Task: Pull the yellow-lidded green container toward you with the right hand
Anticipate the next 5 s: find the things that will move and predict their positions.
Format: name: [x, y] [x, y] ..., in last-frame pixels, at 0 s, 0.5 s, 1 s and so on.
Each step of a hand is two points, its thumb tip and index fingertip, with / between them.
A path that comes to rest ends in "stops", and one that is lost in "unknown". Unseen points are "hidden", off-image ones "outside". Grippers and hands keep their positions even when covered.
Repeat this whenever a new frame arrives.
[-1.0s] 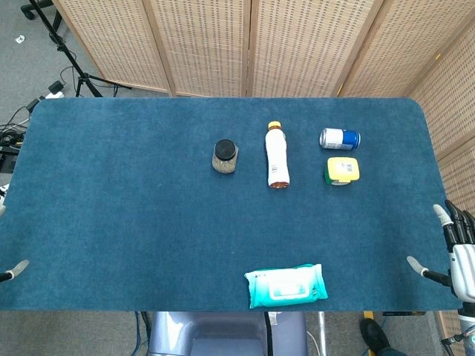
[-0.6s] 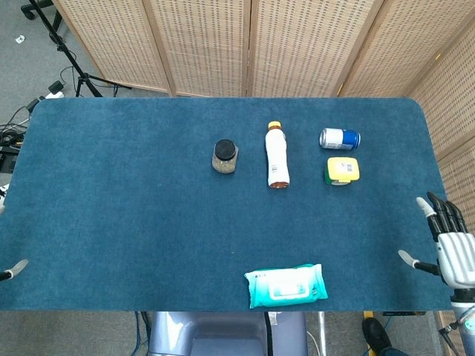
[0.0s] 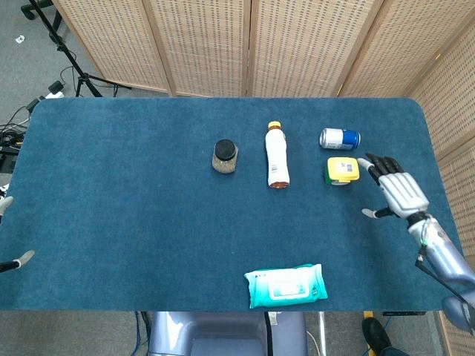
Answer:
yellow-lidded green container: [341, 171] [341, 171] [341, 171] [336, 169] [337, 194] [353, 219] [350, 223] [351, 223] [351, 223] [349, 224] [354, 235]
left robot hand: [33, 251]/[12, 197] [36, 245]/[16, 191] [42, 242]/[24, 188] [45, 241]/[28, 188] [45, 245]/[27, 191] [43, 247]/[24, 193] [43, 247]/[23, 194] [41, 249]/[22, 194] [43, 248]/[24, 194] stops
right robot hand: [363, 211]/[358, 159] [345, 191]/[341, 145] [335, 187]/[336, 146] [327, 182]/[328, 153] [332, 209]/[328, 178] [347, 234]/[343, 202] [353, 239]/[344, 191] [363, 244]/[349, 198] [351, 241]/[337, 205] [346, 238]/[335, 207] [350, 249]/[340, 218]

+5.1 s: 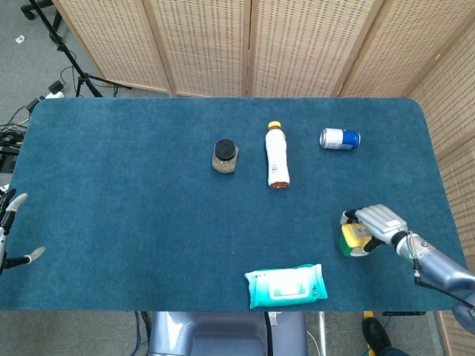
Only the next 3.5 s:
yellow-lidded green container: [356, 239] [361, 251] [351, 232] [351, 232] [351, 232] [346, 228] [354, 234] [357, 251]
right robot hand: [352, 254]/[341, 221] [355, 257]/[343, 231] [360, 239]/[341, 189] [352, 243]/[340, 196] [344, 248]/[333, 206] [340, 243]/[334, 212] [350, 247]/[340, 216] [352, 261]/[341, 233]

